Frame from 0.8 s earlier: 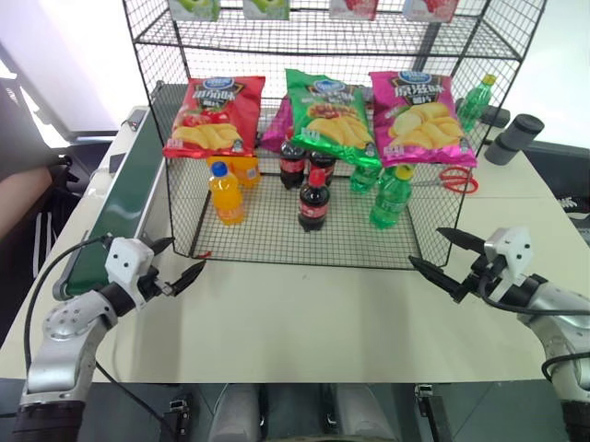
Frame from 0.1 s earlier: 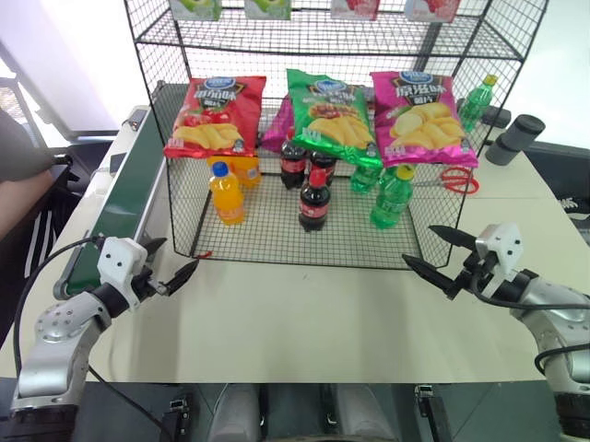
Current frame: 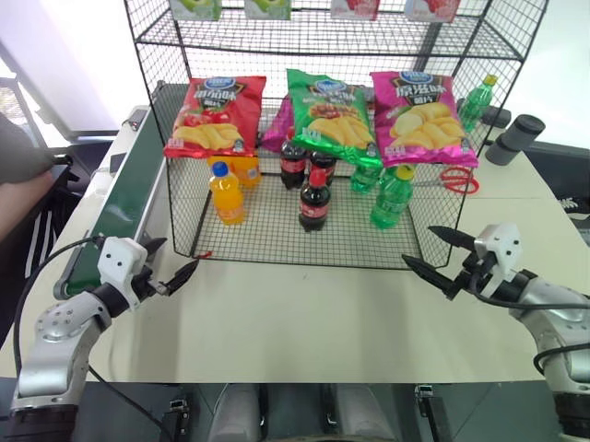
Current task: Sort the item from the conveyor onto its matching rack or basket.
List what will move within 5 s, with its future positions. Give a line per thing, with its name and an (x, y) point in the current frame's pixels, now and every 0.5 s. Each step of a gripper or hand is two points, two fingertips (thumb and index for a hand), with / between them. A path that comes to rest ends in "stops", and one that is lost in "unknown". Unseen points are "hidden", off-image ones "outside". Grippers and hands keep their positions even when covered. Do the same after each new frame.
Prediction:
cola bottle with red cap: (314, 201) (314, 201) (314, 201) (284, 207) (232, 216) (134, 96) (160, 66) (158, 85) (145, 107) (132, 129) (116, 159)
left gripper: (167, 239)/(199, 260) (166, 239)/(199, 260) (166, 239)/(199, 260) (167, 240)/(199, 261) (168, 243)/(200, 264) (159, 246)/(193, 264) (153, 244)/(188, 259) (91, 225)/(136, 228) (87, 225)/(133, 226) (82, 225)/(130, 225) (82, 226)/(128, 224)
right gripper: (401, 255)/(428, 227) (397, 254)/(424, 225) (393, 252)/(420, 224) (391, 252)/(418, 224) (389, 252)/(416, 225) (387, 249)/(412, 223) (385, 249)/(411, 224) (383, 246)/(409, 220) (362, 252)/(386, 223) (340, 257)/(363, 225) (324, 266)/(345, 231)
human hand: outside outside (309, 179)/(326, 185) (273, 186)/(291, 178) (214, 197)/(232, 166) (102, 64)/(126, 52) (137, 40)/(158, 36) (81, 28)/(100, 20) outside outside outside

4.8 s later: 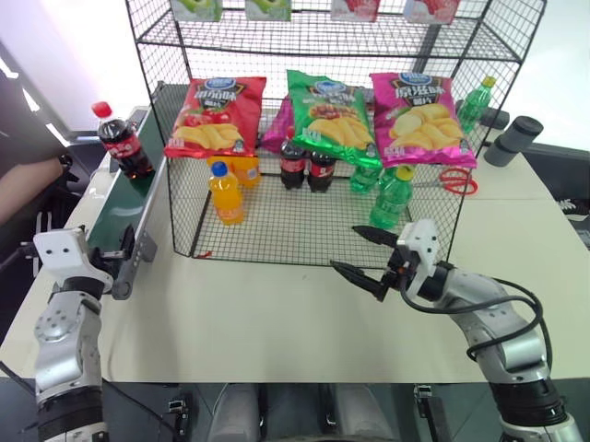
cola bottle with red cap: (124, 144) (106, 181) (88, 218) (83, 227) (206, 220) (302, 248) (310, 244) (321, 221) (316, 206) stops
left gripper: (83, 226)/(130, 224) (81, 226)/(126, 223) (80, 226)/(122, 223) (73, 229)/(114, 226) (195, 227)/(230, 245) (302, 244)/(312, 284) (293, 242)/(308, 279) (239, 236)/(263, 262) (226, 235)/(256, 258) (233, 232)/(262, 256) (234, 230)/(263, 256)
right gripper: (329, 261)/(351, 227) (316, 274)/(336, 237) (302, 287)/(321, 248) (299, 289)/(317, 250) (292, 274)/(310, 233) (281, 266)/(303, 224) (289, 255)/(312, 225) (303, 225)/(327, 206) (301, 208)/(327, 197) (311, 219)/(337, 201) (331, 238)/(358, 214)

